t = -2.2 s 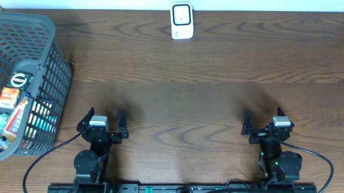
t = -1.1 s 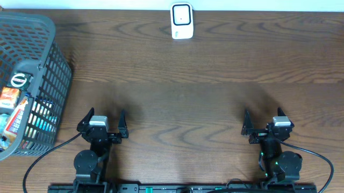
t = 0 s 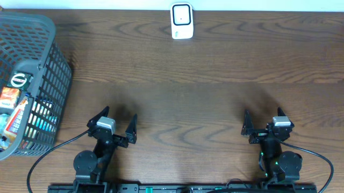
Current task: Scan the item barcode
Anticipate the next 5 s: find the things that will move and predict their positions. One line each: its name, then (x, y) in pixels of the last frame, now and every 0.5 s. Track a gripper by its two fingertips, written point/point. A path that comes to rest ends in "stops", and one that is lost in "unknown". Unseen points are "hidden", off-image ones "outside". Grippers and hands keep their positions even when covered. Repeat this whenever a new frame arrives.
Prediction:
robot's left gripper: (109, 107)/(135, 115) (89, 101)/(125, 116) (36, 43)/(86, 56) outside outside (7, 110)/(29, 88) (22, 119)/(43, 102) (27, 120)/(47, 105) (15, 118)/(39, 102) (21, 122)/(44, 107) (32, 127)/(33, 126)

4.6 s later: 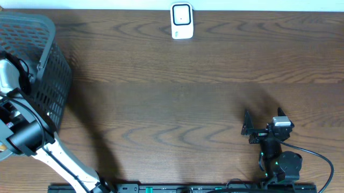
white and orange snack bag: (16, 121) (15, 123) (14, 123) (14, 122) (14, 123) (13, 123) (10, 110) (12, 73) (98, 57) (186, 67) (200, 73)
robot's left gripper: (20, 126)/(43, 111) (31, 125)/(32, 124) outside/(8, 87) outside/(0, 115) (1, 144)/outside (5, 141)/(1, 118) (8, 131)/(8, 130) outside (115, 25)/(116, 24) (189, 62)/(192, 62) (157, 36)/(177, 37)

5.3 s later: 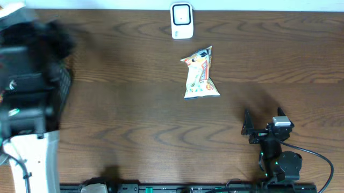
light teal crinkled packet: hidden hidden hidden hidden hidden hidden hidden (154, 47) (166, 61) (177, 75) (177, 75)
robot's left gripper: (22, 41)/(48, 26) outside outside/(10, 116) outside/(7, 125) outside/(9, 126) outside/(0, 122) outside (139, 32)/(141, 32) (169, 64)/(179, 61) (132, 44)/(157, 37) outside

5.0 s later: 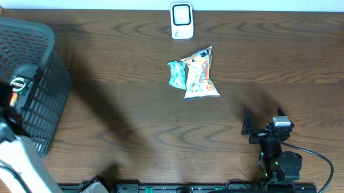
teal tissue pack: (31, 145) (31, 145) (23, 112) (15, 78) (6, 45) (84, 60) (162, 75) stops
robot's left gripper: outside (19, 145)/(29, 119) (31, 150)/(42, 127) (25, 133)/(27, 130) (14, 49)/(16, 46) (141, 50)/(145, 49) (150, 69)/(169, 70) (37, 37)/(64, 26) outside/(12, 78) (1, 101)/(24, 100) outside/(17, 103)

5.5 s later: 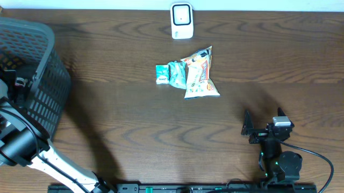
orange tissue pack: hidden hidden (13, 12) (133, 48) (139, 57) (146, 65) stops
robot's left gripper: (4, 103)/(20, 103) (4, 94)/(5, 93) (31, 17)/(32, 16) (132, 44)/(133, 43) (140, 62)/(147, 60) (81, 21)/(98, 14) outside outside/(5, 70) (3, 88)/(17, 67) (9, 93)/(23, 72) (14, 93)/(24, 80)

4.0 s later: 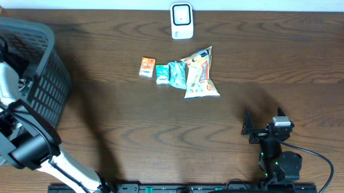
dark green box with round logo: (19, 85) hidden hidden hidden hidden hidden (140, 76) (139, 79) (139, 83) stops
robot's left gripper: (3, 88)/(17, 67) (9, 93)/(23, 72) (14, 93)/(24, 80) (8, 88)/(15, 78) outside (107, 28)/(119, 22) (129, 65)/(144, 62) (132, 67)/(138, 67) (134, 73)/(134, 73) (129, 83)/(130, 83) (126, 80)/(128, 80)

